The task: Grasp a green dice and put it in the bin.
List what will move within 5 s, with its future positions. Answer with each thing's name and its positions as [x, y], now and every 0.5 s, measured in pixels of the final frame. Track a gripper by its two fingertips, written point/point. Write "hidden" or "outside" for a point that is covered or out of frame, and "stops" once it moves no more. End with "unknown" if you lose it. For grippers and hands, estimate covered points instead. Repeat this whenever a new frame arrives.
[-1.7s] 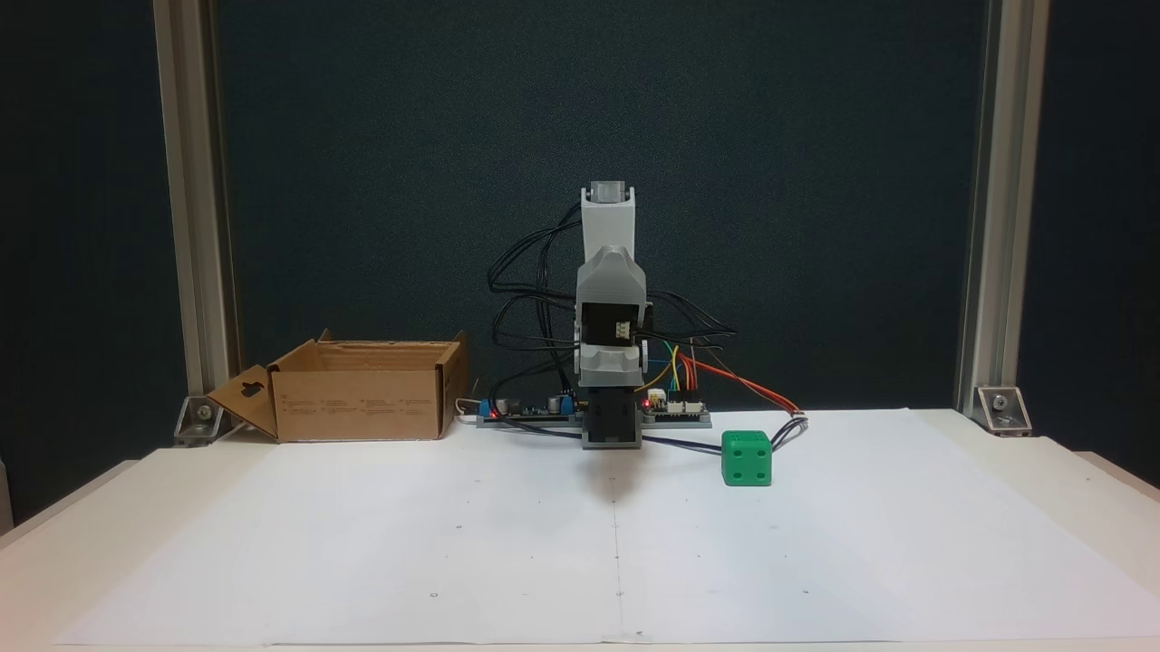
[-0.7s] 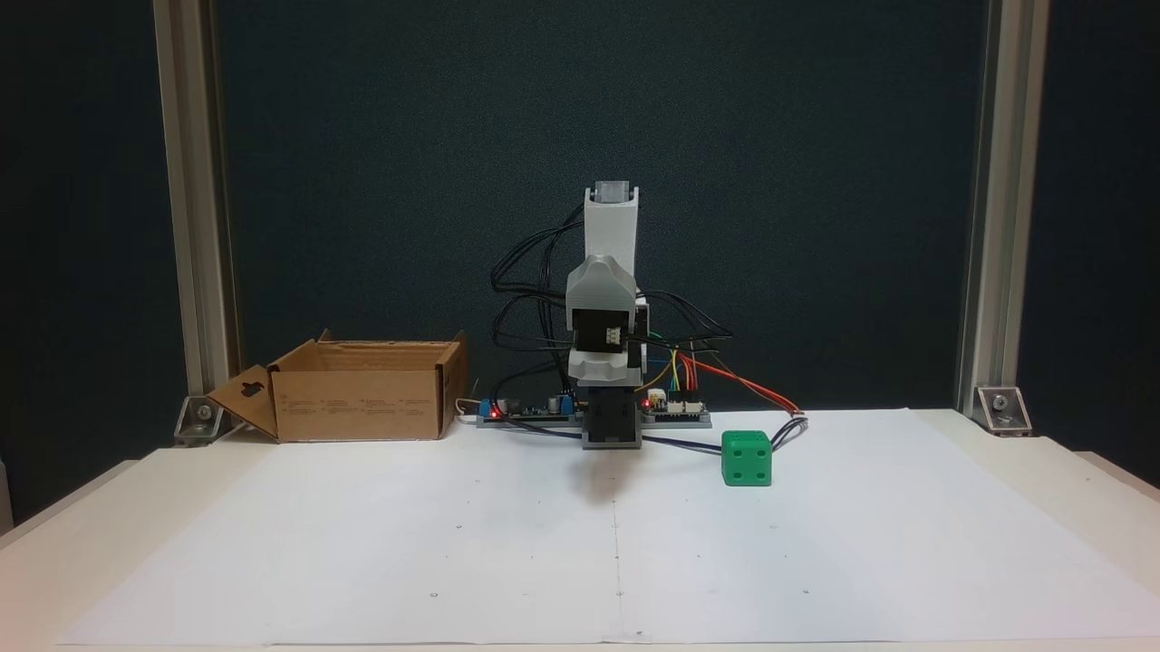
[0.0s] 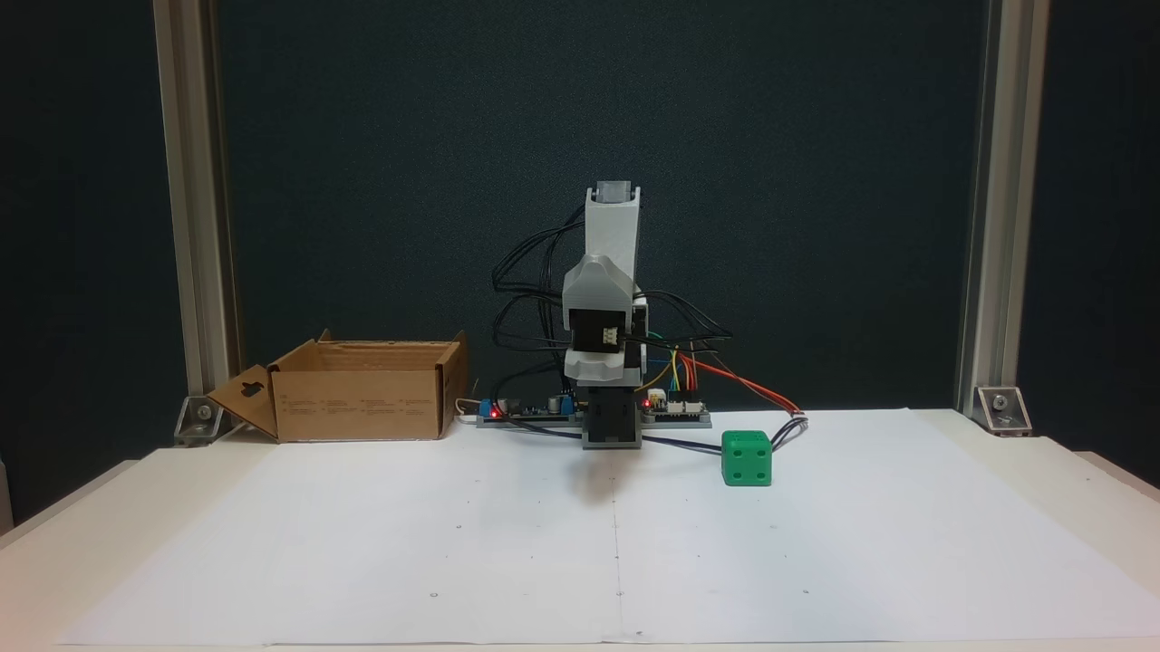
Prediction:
robot gripper: [596, 263]/[596, 273] [605, 314]/[605, 349] [614, 365]/[614, 425] [670, 370]/[666, 403] [686, 365]/[680, 378] [691, 363]/[686, 371] [693, 370]/[688, 371] [702, 372]/[696, 372] [730, 379]/[722, 377] [745, 385]/[736, 383] [742, 393]/[733, 388]

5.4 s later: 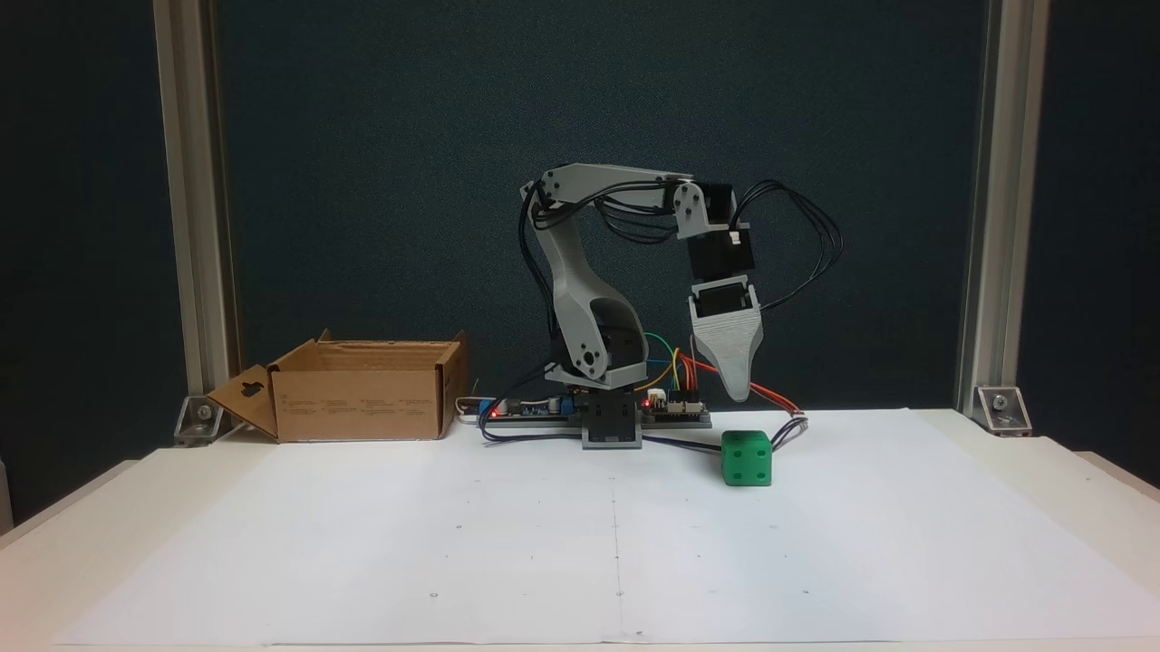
robot gripper: [739, 398]/[730, 393] [732, 414]/[721, 405] [712, 422]/[703, 411] [717, 434]/[707, 423] [724, 433]/[712, 423] [730, 429]/[718, 418] [736, 430]/[723, 419] [739, 442]/[727, 429] [752, 449]/[737, 437] [753, 455]/[738, 441] [747, 467]/[734, 451]

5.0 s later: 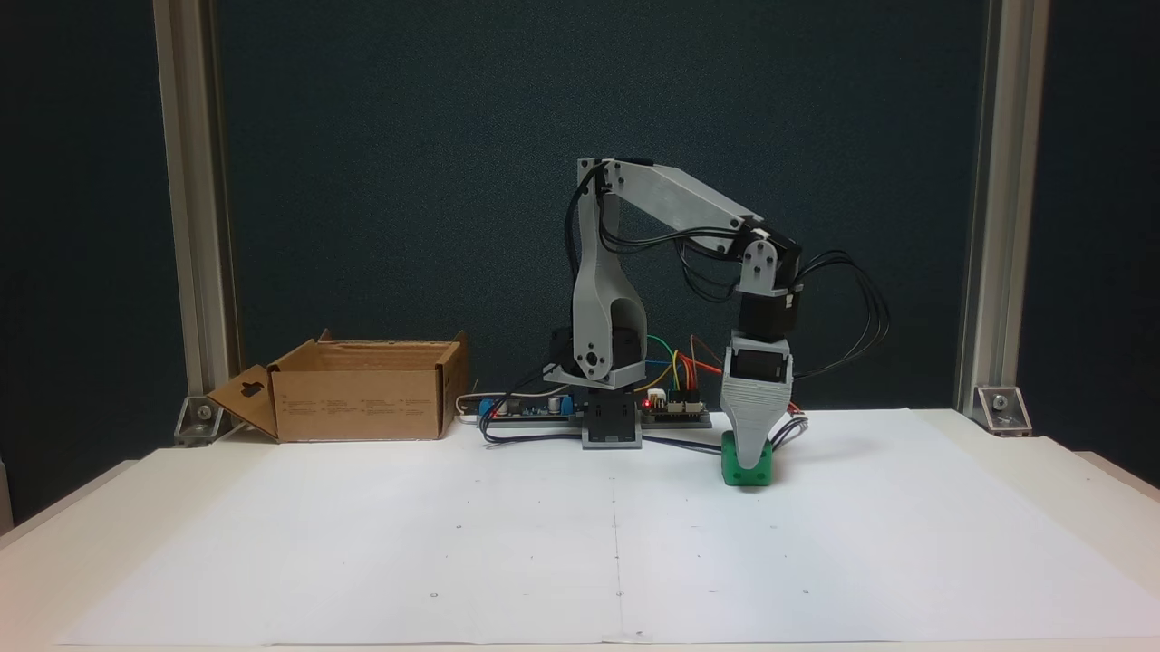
green dice: [747, 458] [747, 458] [746, 457] [744, 450] [727, 423] [687, 371] [625, 344] [528, 353] [431, 362] [373, 368] hidden
robot gripper: [747, 467]/[734, 451] [741, 476]/[730, 460] [738, 478]/[731, 463] [736, 472]/[732, 459] [716, 443]/[722, 432] [667, 393]/[695, 384] [599, 362]/[642, 356] [501, 363]/[549, 358] [403, 364]/[455, 361] [322, 334]/[383, 348] [290, 246]/[361, 301]

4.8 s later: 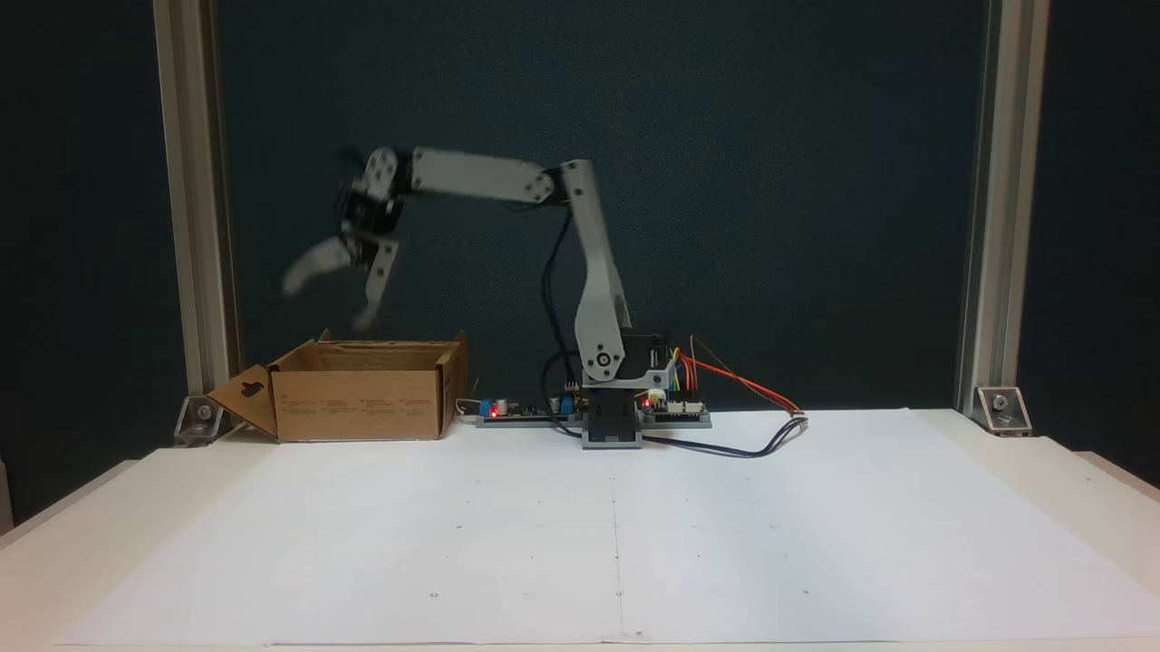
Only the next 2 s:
robot gripper: [288, 290]/[359, 326] [292, 181]/[364, 264] [571, 286]/[580, 364] [582, 283]/[588, 337] [592, 280]/[595, 310]

